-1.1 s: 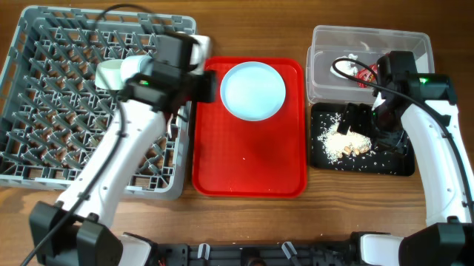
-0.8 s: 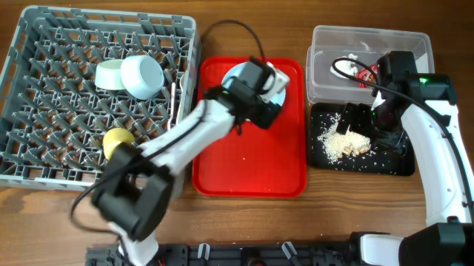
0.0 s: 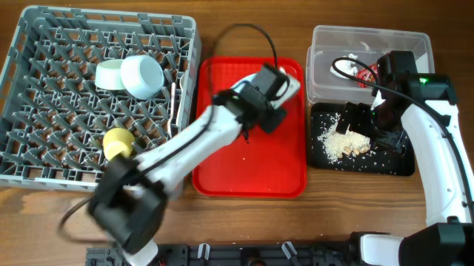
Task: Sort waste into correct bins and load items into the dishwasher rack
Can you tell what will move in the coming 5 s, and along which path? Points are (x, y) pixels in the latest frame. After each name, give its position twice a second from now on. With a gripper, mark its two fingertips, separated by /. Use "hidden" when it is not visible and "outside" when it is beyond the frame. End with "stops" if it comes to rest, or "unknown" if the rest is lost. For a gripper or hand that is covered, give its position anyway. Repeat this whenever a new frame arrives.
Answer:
light blue plate: (250, 91) (182, 63) (181, 79) (180, 85) (179, 88) stops
robot's left gripper: (274, 112)/(274, 112) (192, 51)/(192, 51) (168, 66)/(189, 55) (120, 132)/(156, 115) (119, 145)/(158, 138) (120, 153)/(159, 146) (120, 153)/(159, 146) (121, 153)/(159, 146) (121, 153)/(160, 146) (121, 153)/(160, 146) (121, 156)/(160, 150)
robot's right gripper: (341, 132)/(379, 147) (341, 132)/(379, 147) (339, 131)/(377, 145) (321, 105)/(356, 110) (338, 134)/(378, 135) (333, 136)/(373, 135) (357, 136)/(404, 133) (340, 131)/(380, 128) (331, 136)/(373, 128) (328, 140)/(369, 131) (328, 140)/(369, 131)

